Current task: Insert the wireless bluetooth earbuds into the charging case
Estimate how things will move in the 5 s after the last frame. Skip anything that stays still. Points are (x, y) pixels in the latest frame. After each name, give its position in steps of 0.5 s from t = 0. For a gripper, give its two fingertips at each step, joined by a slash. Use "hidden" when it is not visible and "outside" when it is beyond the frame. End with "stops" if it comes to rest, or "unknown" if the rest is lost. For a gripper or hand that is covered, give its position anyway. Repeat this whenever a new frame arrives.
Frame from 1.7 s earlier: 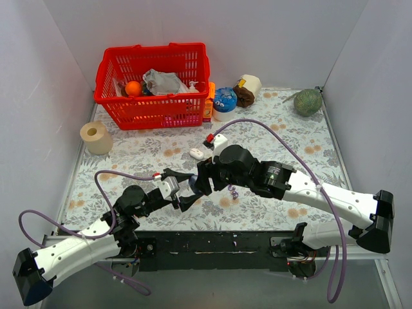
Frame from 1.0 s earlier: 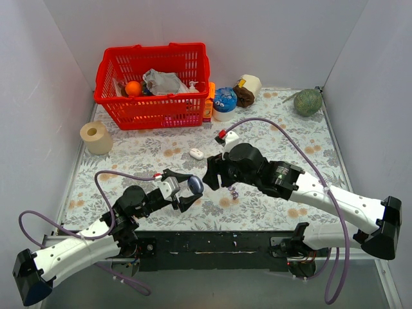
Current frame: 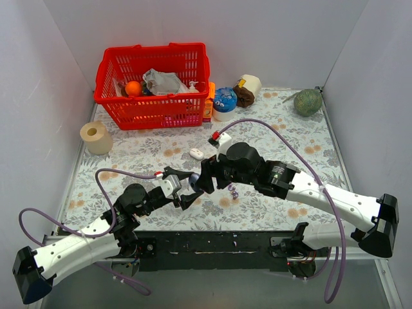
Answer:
purple charging case: (196, 183) (197, 181) (198, 181) (198, 180) (198, 179) (209, 178) (220, 176) (218, 180) (214, 180) stops
robot's left gripper: (195, 174)/(204, 191) (194, 174)/(203, 191) (194, 174)/(203, 190) (195, 173)/(204, 190) (194, 172)/(203, 188) (188, 162)/(206, 182) (209, 176)/(212, 194) (213, 176)/(213, 194) (214, 178)/(213, 192) (215, 183)/(214, 190) (215, 181)/(214, 190)
robot's right gripper: (196, 182)/(210, 173) (201, 178)/(214, 171) (203, 175)/(217, 168) (201, 177)/(209, 173) (203, 174)/(204, 173) (215, 159)/(216, 157) (223, 168)/(224, 166) (221, 173)/(221, 170) (215, 173)/(216, 171) stops

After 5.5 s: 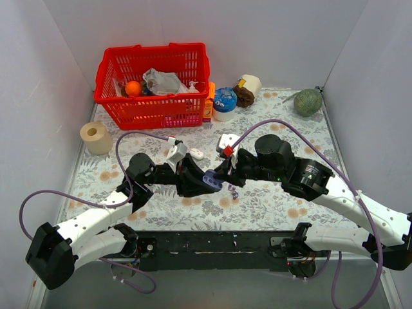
purple charging case: (213, 180) (207, 177) (193, 172) (186, 187) (187, 188) (187, 188) (187, 188) (189, 187) (197, 179) (206, 174) (207, 176)
purple earbud: (231, 187) (231, 187) (231, 187) (231, 187) hidden hidden hidden hidden (222, 169) (224, 189) hidden
robot's left gripper: (215, 183)/(214, 190) (211, 179)/(212, 186) (195, 173)/(198, 180) (189, 189)/(191, 196) (190, 190)/(191, 197) (190, 190)/(192, 197) (190, 190)/(192, 197) (191, 189)/(193, 196) (198, 182)/(201, 188) (208, 176)/(210, 183) (209, 178)/(210, 186)
robot's right gripper: (213, 174)/(214, 171) (210, 165)/(220, 149) (236, 185)/(244, 181) (235, 196)/(243, 193) (229, 188)/(234, 186) (228, 191)/(233, 188) (229, 190)/(232, 188) (228, 181)/(230, 180) (225, 178)/(226, 176) (223, 194)/(224, 191) (211, 180)/(212, 178)

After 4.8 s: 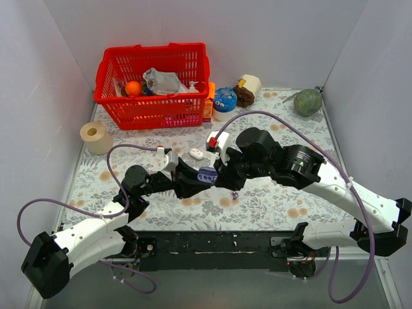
purple charging case: (207, 175) (207, 177) (207, 177) (206, 179) (204, 180) (203, 175) (200, 167) stops
robot's left gripper: (209, 178)/(210, 185) (209, 179)/(210, 186) (209, 179)/(210, 186) (208, 182)/(209, 189) (207, 183)/(207, 190) (207, 178)/(207, 185) (204, 168)/(206, 176) stops
robot's right gripper: (215, 184)/(216, 181) (205, 177)/(206, 175) (206, 174)/(208, 172) (207, 177)/(211, 171) (207, 172)/(211, 165) (211, 177)/(215, 172) (204, 172)/(209, 169) (203, 161)/(209, 160) (201, 164)/(207, 163) (201, 164)/(206, 163) (202, 163)/(203, 163)

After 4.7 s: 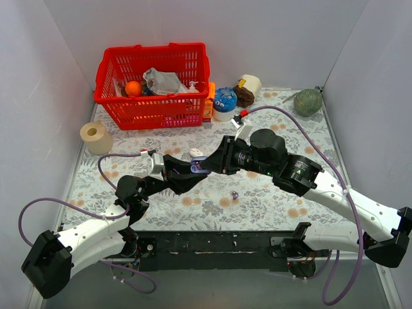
robot's right gripper: (201, 163)/(204, 163) (202, 163)/(202, 163) (201, 164)/(205, 163) (202, 163)/(206, 163) (201, 163)/(202, 163) (202, 162)/(202, 162) (199, 163)/(203, 163) (201, 162)/(202, 162) (202, 161)/(202, 161) (204, 163)/(204, 163) (209, 165)/(209, 165)

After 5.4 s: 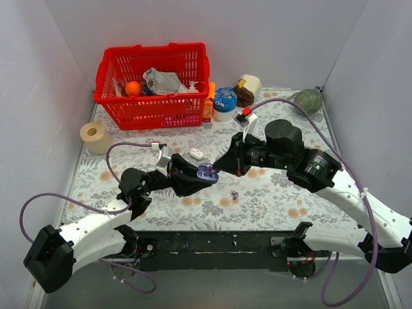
purple charging case: (208, 173) (211, 175) (214, 178) (212, 181) (212, 183) (211, 184) (213, 184) (211, 179) (210, 167) (209, 162) (208, 159)
purple earbud: (211, 170) (217, 177) (221, 184) (218, 184) (216, 185) (216, 188) (217, 188) (216, 183) (212, 171) (211, 165) (213, 162)
robot's left gripper: (211, 176)/(212, 183) (216, 181)/(214, 188) (216, 182)/(214, 189) (216, 184)/(213, 190) (215, 185)/(212, 192) (215, 187)/(212, 194) (216, 187)/(213, 193) (215, 183)/(212, 189) (214, 169)/(212, 177) (215, 161)/(213, 170) (213, 159)/(211, 169)
robot's right gripper: (213, 164)/(213, 164) (219, 172)/(219, 172) (222, 180)/(222, 180) (220, 180)/(220, 180) (219, 184)/(219, 184) (218, 186)/(218, 186) (218, 187)/(218, 187) (219, 183)/(219, 183) (214, 171)/(214, 171) (213, 159)/(213, 159) (215, 159)/(215, 159)

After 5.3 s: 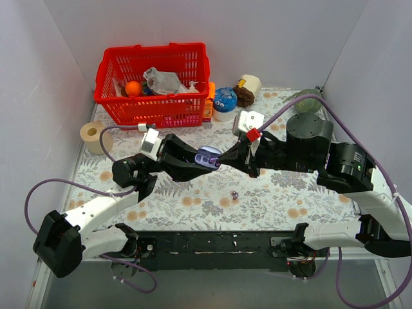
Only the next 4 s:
purple charging case: (208, 157) (208, 157) (208, 157) (208, 157) (207, 155) (207, 154) (206, 154) (205, 152) (200, 154)
purple earbud: (214, 160) (213, 160) (212, 160) (212, 159) (213, 158) (213, 157) (212, 157) (210, 156) (206, 159)
robot's left gripper: (213, 159)/(211, 168) (213, 159)/(211, 168) (213, 158)/(211, 168) (213, 158)/(211, 167) (212, 156)/(211, 166) (211, 155)/(210, 165) (211, 155)/(210, 165) (210, 154)/(209, 164) (205, 154)/(203, 164)
robot's right gripper: (217, 159)/(217, 159) (217, 158)/(217, 158) (216, 158)/(216, 158) (217, 157)/(217, 157) (217, 157)/(217, 157) (220, 154)/(220, 154) (216, 156)/(216, 156) (213, 161)/(216, 153) (237, 151)/(243, 142)

